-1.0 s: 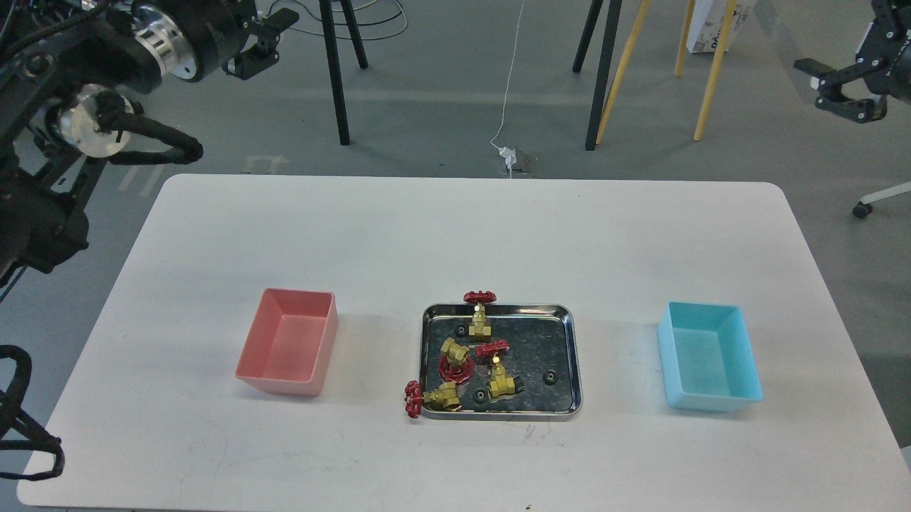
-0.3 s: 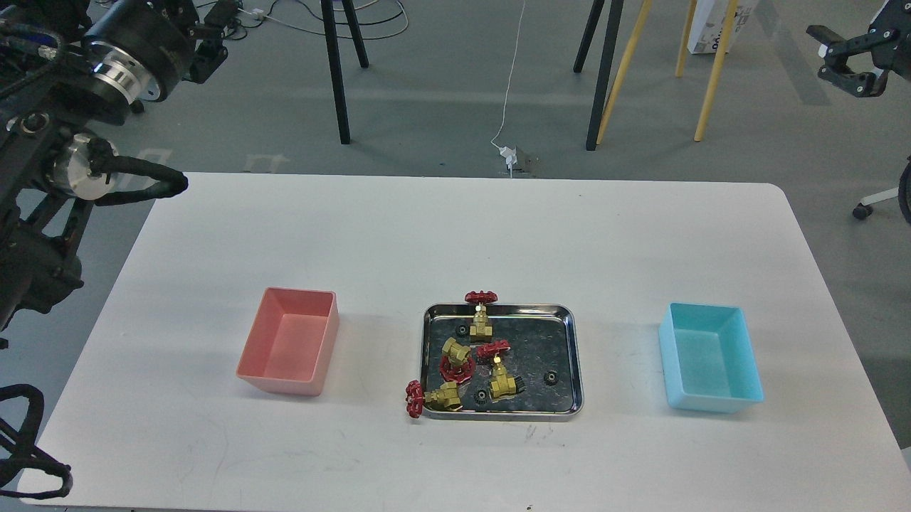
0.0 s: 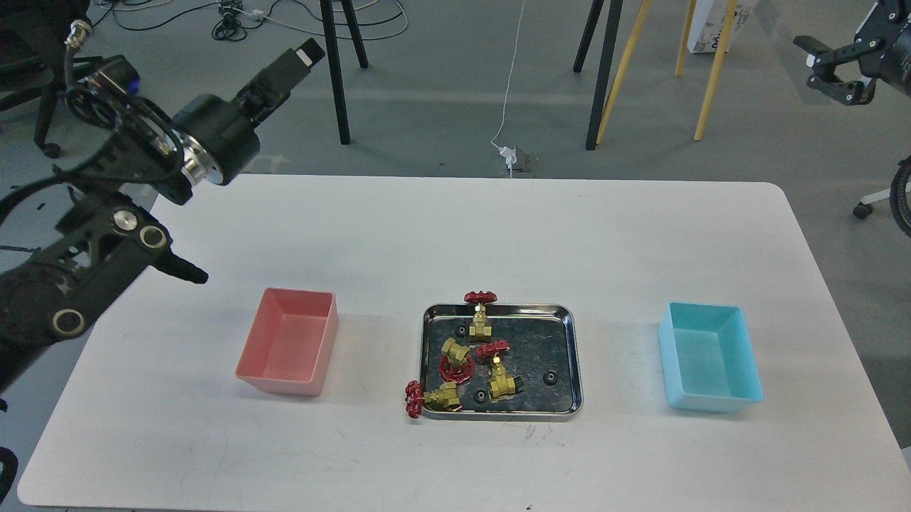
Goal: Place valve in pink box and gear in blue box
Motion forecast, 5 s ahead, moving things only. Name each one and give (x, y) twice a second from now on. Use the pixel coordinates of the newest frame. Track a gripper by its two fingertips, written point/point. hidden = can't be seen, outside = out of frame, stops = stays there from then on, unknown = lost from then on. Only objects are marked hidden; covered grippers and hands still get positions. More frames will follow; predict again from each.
brass valve with red handwheel: (455, 361) (455, 361) (455, 361) (455, 361) (454, 360) (446, 350) (447, 303) (287, 299) (278, 342) (286, 361) (286, 361)
robot's left gripper: (309, 46)/(280, 80) (441, 291)/(393, 265) (453, 329)/(406, 307) (462, 348)/(414, 328) (469, 348)/(429, 332) (452, 344)/(440, 339) (452, 290)/(442, 287) (284, 292)/(274, 291) (277, 316)/(222, 312) (132, 53)/(133, 113) outside
robot's right gripper: outside/(808, 24) outside/(833, 17) outside/(826, 32) outside/(822, 32) outside/(822, 35) outside/(818, 40) outside/(817, 51) outside/(831, 25) outside/(817, 12) (604, 123)/(647, 147) (566, 359)/(599, 316)

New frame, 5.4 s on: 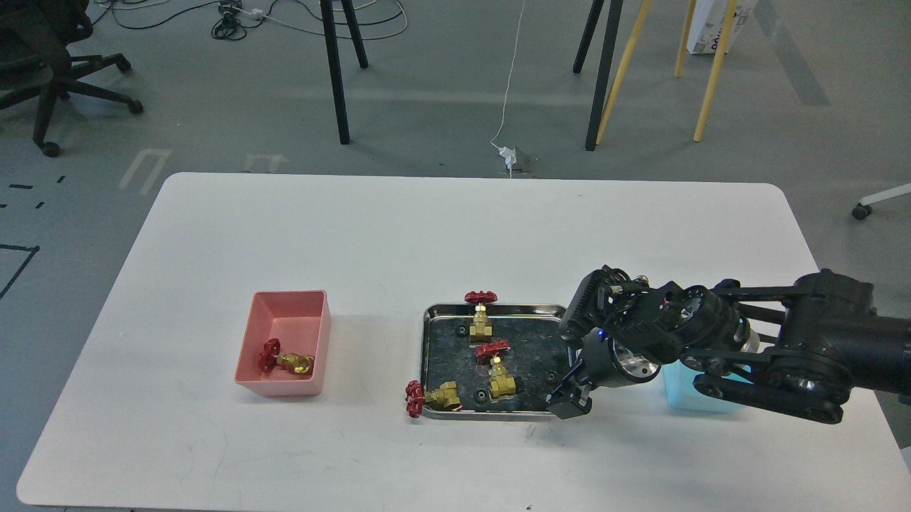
small black gear: (549, 377) hidden hidden hidden (532, 363) (532, 363) (532, 365) (532, 367) (533, 347) (639, 328) (708, 340)
robot's right gripper: (543, 390)/(567, 341) (528, 389)/(549, 348) (542, 371)/(552, 353) (529, 350)/(532, 346) (582, 292)/(599, 277) (516, 342)/(541, 317) (520, 364)/(543, 341) (522, 361)/(533, 350) (523, 352)/(523, 351) (656, 296)/(656, 295) (690, 343)/(736, 320)

